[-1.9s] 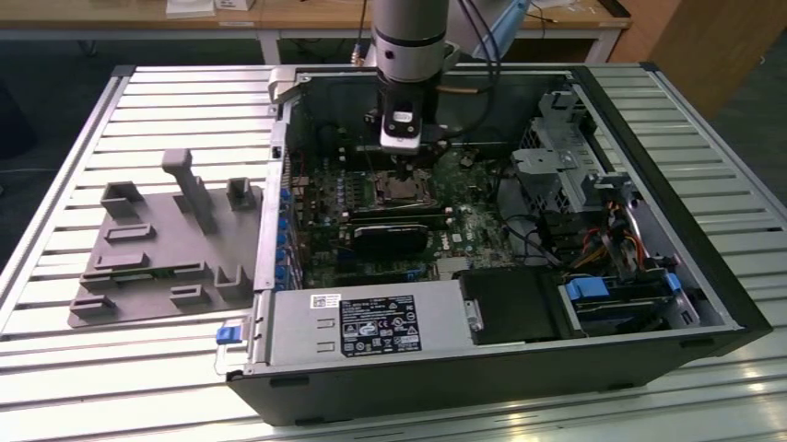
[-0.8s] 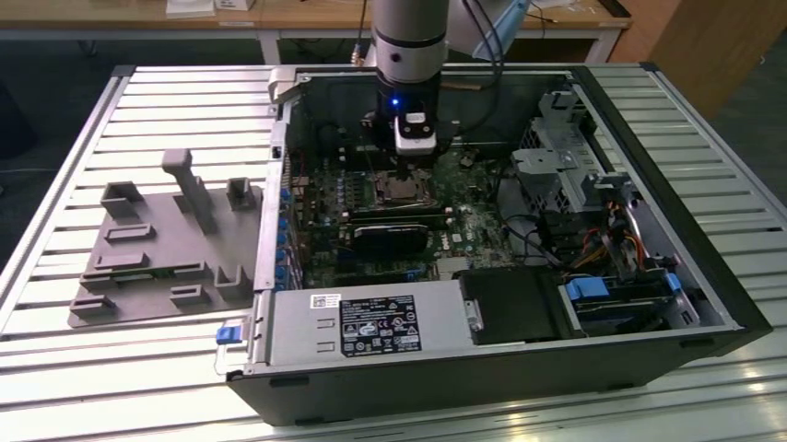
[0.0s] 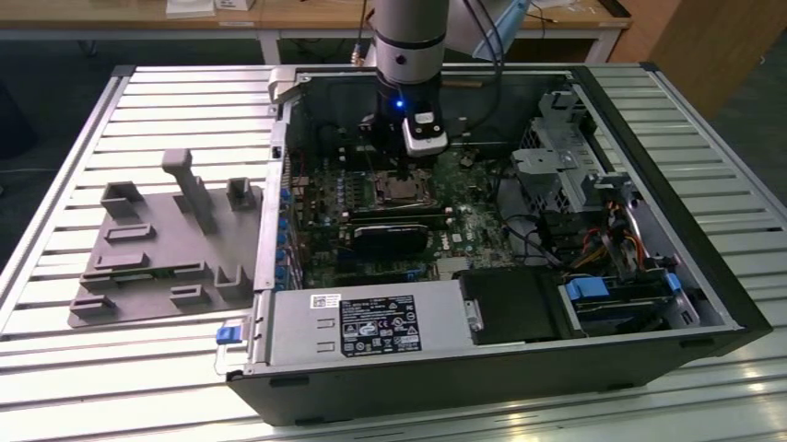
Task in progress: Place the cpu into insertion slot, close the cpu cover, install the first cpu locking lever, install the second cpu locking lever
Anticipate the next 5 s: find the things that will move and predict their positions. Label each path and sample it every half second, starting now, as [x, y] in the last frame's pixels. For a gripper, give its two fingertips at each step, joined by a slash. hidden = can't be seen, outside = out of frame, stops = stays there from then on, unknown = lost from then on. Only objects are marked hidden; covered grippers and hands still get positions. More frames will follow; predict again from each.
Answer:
gripper: [404, 183]/[404, 183] [405, 183]/[405, 183] [406, 184]/[406, 184] [406, 186]/[406, 185] [406, 186]/[406, 186] [402, 187]/[402, 187] [398, 189]/[397, 189] [392, 190]/[392, 190] [391, 191]/[391, 191] stops

